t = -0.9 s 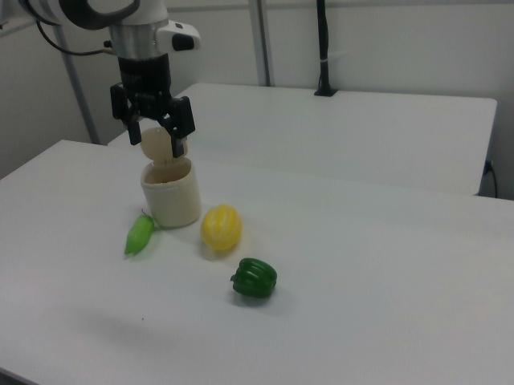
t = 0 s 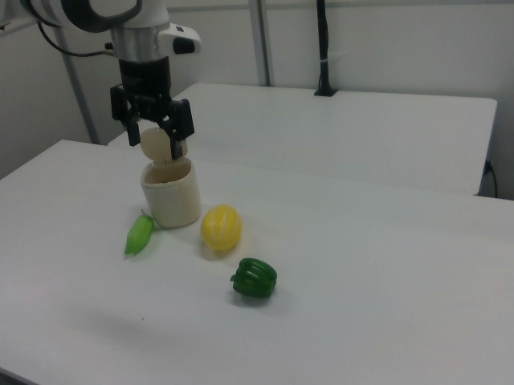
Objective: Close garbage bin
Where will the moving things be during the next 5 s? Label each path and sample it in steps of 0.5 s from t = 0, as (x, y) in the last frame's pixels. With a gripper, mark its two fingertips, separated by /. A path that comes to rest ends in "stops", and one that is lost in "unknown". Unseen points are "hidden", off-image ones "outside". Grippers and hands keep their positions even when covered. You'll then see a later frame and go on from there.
gripper: (178, 156)/(139, 145) (175, 159)/(139, 147) (159, 160)/(154, 158) (166, 149)/(165, 149) (167, 138)/(166, 138) (166, 127)/(165, 127) (165, 108)/(165, 108) (172, 110)/(171, 110) (169, 117)/(169, 117) (165, 135)/(165, 135) (163, 150)/(163, 150)

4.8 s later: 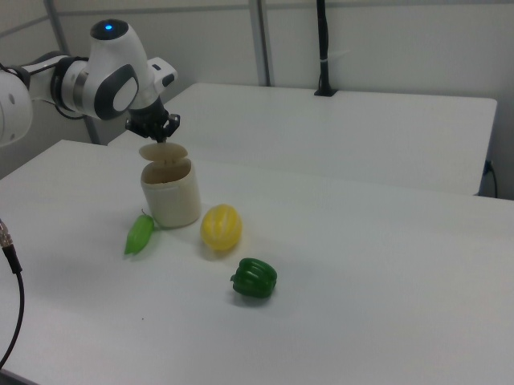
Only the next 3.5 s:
beige garbage bin lid: (163, 152) (165, 160) (166, 167) stops
gripper: (164, 143)/(164, 143) (167, 155)/(167, 155) (170, 168)/(170, 168) (171, 173)/(170, 173) (171, 171)/(170, 171) (162, 158)/(162, 158) (176, 172)/(175, 171) (196, 174)/(174, 165)

